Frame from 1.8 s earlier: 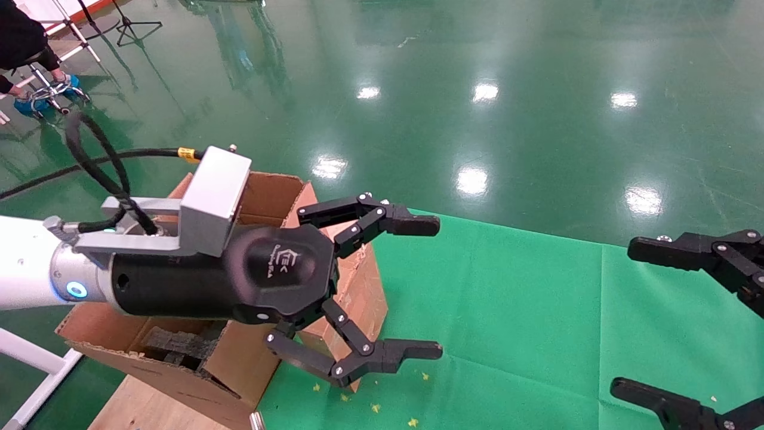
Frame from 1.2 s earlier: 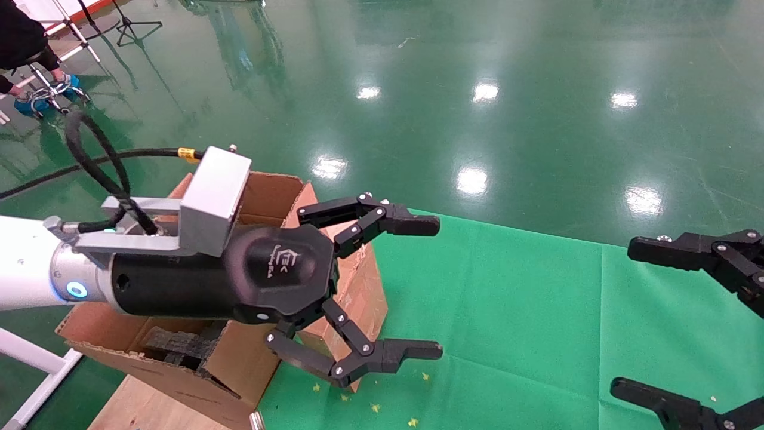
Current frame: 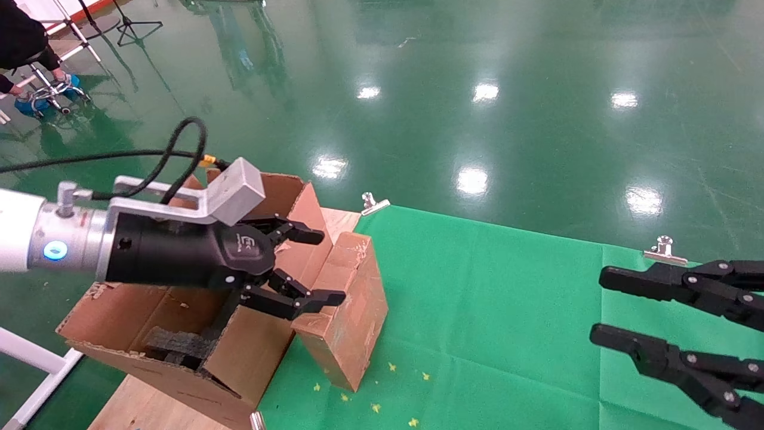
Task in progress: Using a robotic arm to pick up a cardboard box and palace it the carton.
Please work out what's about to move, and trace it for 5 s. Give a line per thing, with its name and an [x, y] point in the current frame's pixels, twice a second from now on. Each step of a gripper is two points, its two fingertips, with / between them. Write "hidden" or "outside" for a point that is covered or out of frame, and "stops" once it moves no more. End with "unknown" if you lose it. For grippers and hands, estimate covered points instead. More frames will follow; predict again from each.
small brown cardboard box: [343, 311] [343, 311] [343, 311] [343, 311] [343, 311] [343, 311] [351, 268] [361, 214] [220, 131] [173, 173] [154, 235]
robot's left gripper: [342, 305]/[332, 249] [329, 304]/[318, 255] [338, 301]/[317, 264] [348, 317]/[322, 283] [348, 321]/[322, 287] [348, 320]/[325, 290] [347, 314]/[334, 296] [334, 207]/[328, 202] [205, 112]/[199, 110] [138, 181]/[132, 179] [138, 225]/[132, 223]
robot's right gripper: [704, 390]/[713, 318] [698, 362]/[701, 338] [698, 353]/[699, 346] [698, 353]/[699, 346] [698, 354]/[700, 345] [699, 367]/[703, 333] [709, 404]/[721, 310] outside/[740, 297] outside/[745, 294] stops

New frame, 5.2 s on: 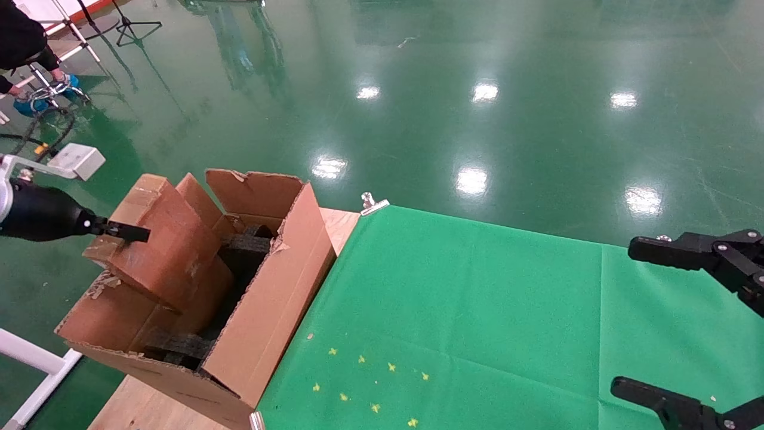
small brown cardboard box: [156, 244] [165, 272] [171, 281] [178, 288] [181, 288] [185, 286] [189, 288] [197, 295] [207, 302] [217, 309] [217, 309]
robot's left gripper: [141, 236]/[136, 234] [151, 263]/[145, 261] [159, 280]/[154, 279] [171, 293]/[167, 292] [176, 289]/[171, 287] [177, 282]/[173, 281] [185, 291]/[181, 289] [186, 292]/[180, 290] [187, 291]/[171, 286] [206, 251]/[176, 244] [244, 169]/[220, 180]

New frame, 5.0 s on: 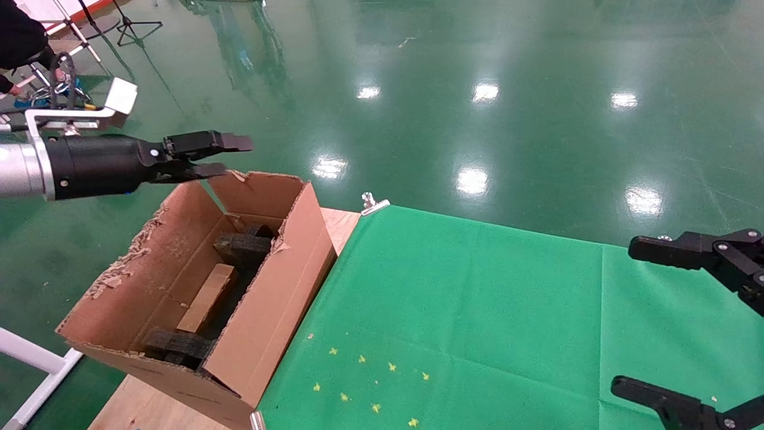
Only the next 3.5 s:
robot's left gripper: [244, 169]/[220, 180] [266, 147]/[248, 159] [305, 157]/[288, 150] [347, 189]/[333, 158] [389, 255]/[383, 191] [420, 362]/[426, 253] [421, 370]/[428, 258] [420, 362]/[426, 253]

